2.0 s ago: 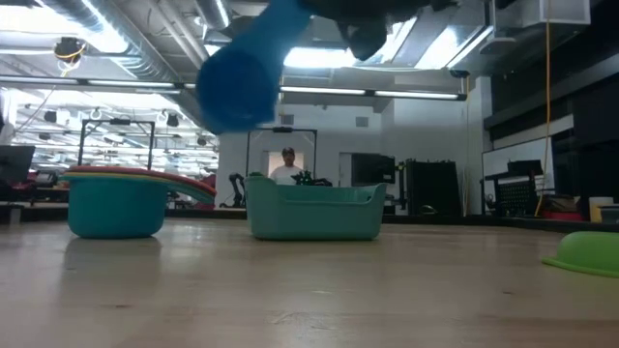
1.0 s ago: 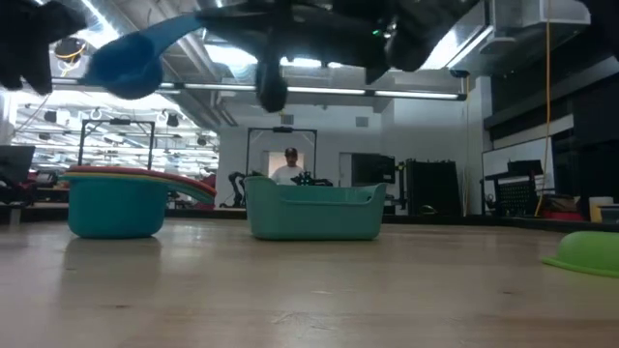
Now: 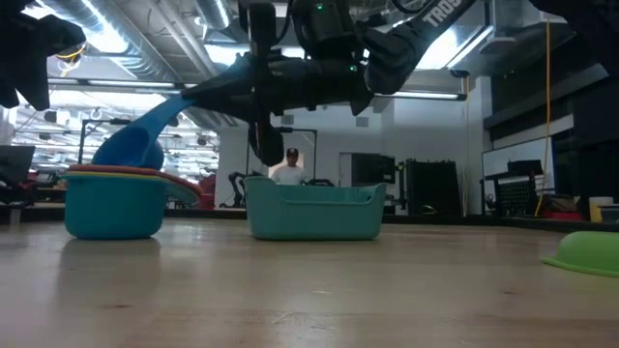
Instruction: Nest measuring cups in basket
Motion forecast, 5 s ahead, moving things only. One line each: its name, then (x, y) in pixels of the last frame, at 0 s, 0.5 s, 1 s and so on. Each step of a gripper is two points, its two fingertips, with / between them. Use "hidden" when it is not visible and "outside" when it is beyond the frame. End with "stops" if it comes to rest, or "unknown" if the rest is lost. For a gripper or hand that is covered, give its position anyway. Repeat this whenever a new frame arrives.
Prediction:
blue measuring cup: (135, 143) (135, 143) (136, 153) (139, 154) (139, 154) (78, 150) (74, 148) stops
teal measuring cup: (118, 205) (118, 205) (118, 205) (118, 205) (118, 205) (52, 205) (49, 205) stops
yellow measuring cup: (119, 196) (119, 196) (119, 196) (119, 196) (119, 196) (53, 194) (50, 194) stops
red measuring cup: (121, 187) (121, 187) (121, 187) (121, 187) (121, 187) (55, 184) (52, 184) stops
robot's left gripper: (44, 108)/(16, 106) (44, 108)/(17, 106) (45, 106)/(18, 104) (47, 104)/(19, 101) (95, 84)/(78, 82) (128, 80)/(118, 79) (116, 84)/(105, 81) (110, 65)/(103, 55) (83, 107)/(73, 95) (89, 116)/(78, 102) (101, 127)/(94, 113)
robot's right gripper: (183, 97)/(183, 99) (183, 96)/(184, 101) (183, 92)/(187, 108) (205, 105)/(207, 118) (199, 39)/(196, 55) (195, 109)/(198, 121) (196, 103)/(197, 116) stops

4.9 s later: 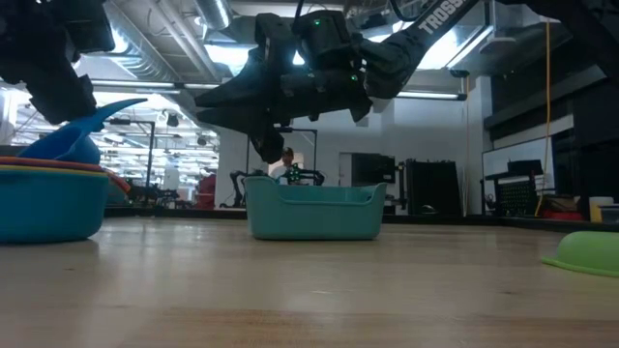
blue measuring cup: (70, 146) (72, 147) (75, 149) (87, 143) (98, 137) (103, 126) (105, 112) (107, 99) (104, 111) (100, 126) (88, 125)
teal measuring cup: (46, 205) (47, 205) (52, 204) (62, 201) (72, 199) (74, 200) (74, 203) (74, 205) (71, 205) stops
yellow measuring cup: (47, 194) (49, 194) (54, 192) (65, 191) (76, 189) (78, 190) (76, 193) (75, 195) (73, 195) stops
red measuring cup: (49, 184) (51, 182) (59, 181) (70, 180) (81, 179) (82, 181) (79, 183) (77, 186) (74, 185) stops
robot's left gripper: (102, 126)/(95, 112) (108, 126)/(101, 113) (108, 124)/(103, 116) (109, 113)/(108, 112) (113, 105)/(113, 104) (112, 93)/(112, 93) (117, 73)/(117, 73) (121, 66)/(121, 66) (108, 97)/(108, 97) (109, 93)/(109, 93) (101, 95)/(101, 95)

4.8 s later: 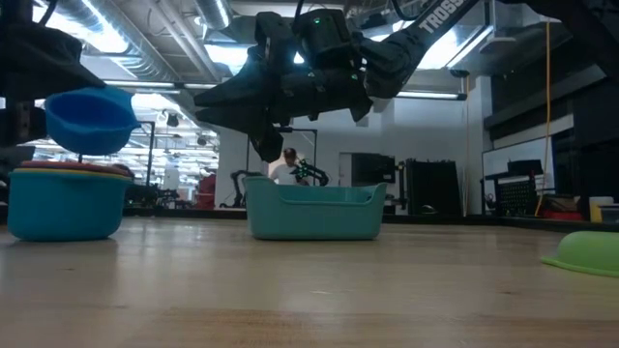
blue measuring cup: (92, 120) (81, 134) (66, 142) (61, 158) (60, 176) (60, 177) (63, 177) (69, 177) stops
yellow measuring cup: (70, 195) (71, 195) (60, 195) (57, 194) (57, 194) (57, 194) (60, 194) (65, 194) stops
robot's left gripper: (103, 87)/(103, 87) (96, 107)/(96, 106) (84, 120)/(85, 116) (73, 148)/(75, 130) (15, 173)/(14, 155) (34, 192)/(33, 179) (71, 196)/(74, 187) (105, 178)/(108, 167) stops
robot's right gripper: (194, 102)/(196, 115) (194, 102)/(196, 115) (194, 102)/(196, 115) (194, 102)/(196, 115) (194, 97)/(195, 110) outside/(236, 3) outside/(384, 18) (544, 50)/(535, 63) outside outside outside

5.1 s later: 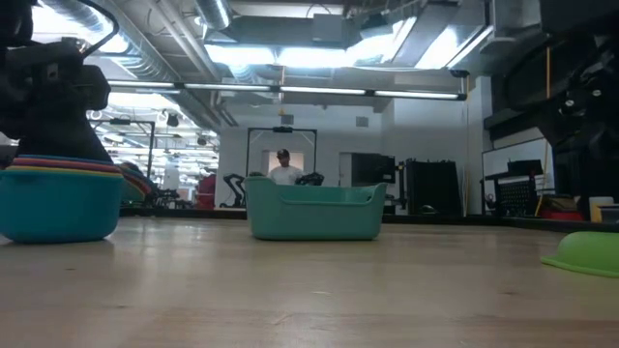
pink measuring cup: hidden hidden hidden hidden (319, 34) (216, 56) (175, 85) (178, 87) (195, 103) (204, 82) (214, 62)
robot's left gripper: (108, 177)/(110, 165) (108, 177)/(111, 165) (112, 175)/(115, 164) (117, 170)/(120, 158) (120, 168)/(123, 156) (108, 174)/(110, 161) (120, 163)/(123, 149) (125, 146)/(126, 131) (144, 40)/(136, 19) outside outside
robot's right gripper: outside outside outside (440, 94)/(439, 95) (285, 18)/(285, 18) (192, 38)/(191, 37) (163, 74)/(162, 74) (163, 79)/(163, 78) (178, 96)/(177, 96) (180, 81)/(179, 82) (179, 44)/(178, 45)

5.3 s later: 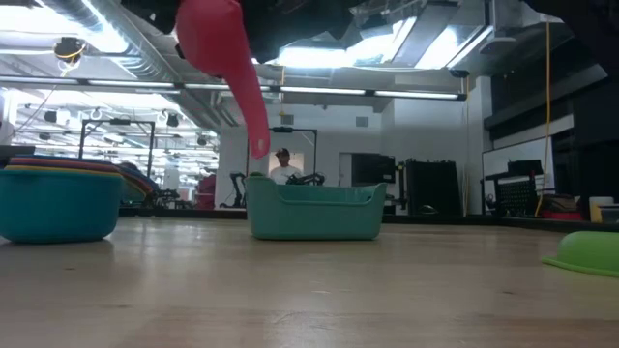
pink measuring cup: (221, 51) (223, 46) (230, 30) (241, 18) (256, 5) (259, 6) (260, 5) (259, 6) (258, 11) (253, 19) (241, 27)
robot's left gripper: (195, 2)/outside outside outside outside outside outside outside outside outside outside outside
robot's right gripper: (184, 47)/(183, 48) (189, 52)/(188, 53) (191, 27)/(189, 29) (185, 18)/(184, 21) outside outside outside outside outside/(186, 8) (202, 5)/(195, 25) (211, 33)/(206, 50)

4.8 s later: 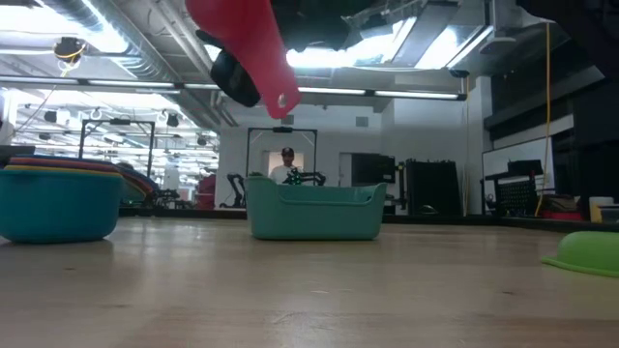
pink measuring cup: (242, 28) (239, 26) (228, 28) (184, 42) (140, 55) (135, 73) (133, 89) (130, 103) (106, 117) (89, 128) (77, 147)
robot's left gripper: outside outside outside outside outside (114, 22)/(113, 22) (107, 55)/(107, 55) (105, 58)/(104, 59) (86, 69)/(85, 69) (62, 85)/(61, 85) (59, 87)/(53, 90)
robot's right gripper: (207, 17)/(201, 36) (223, 51)/(218, 66) (294, 37)/(287, 52) outside/(330, 10) outside/(319, 5) outside outside outside outside outside outside

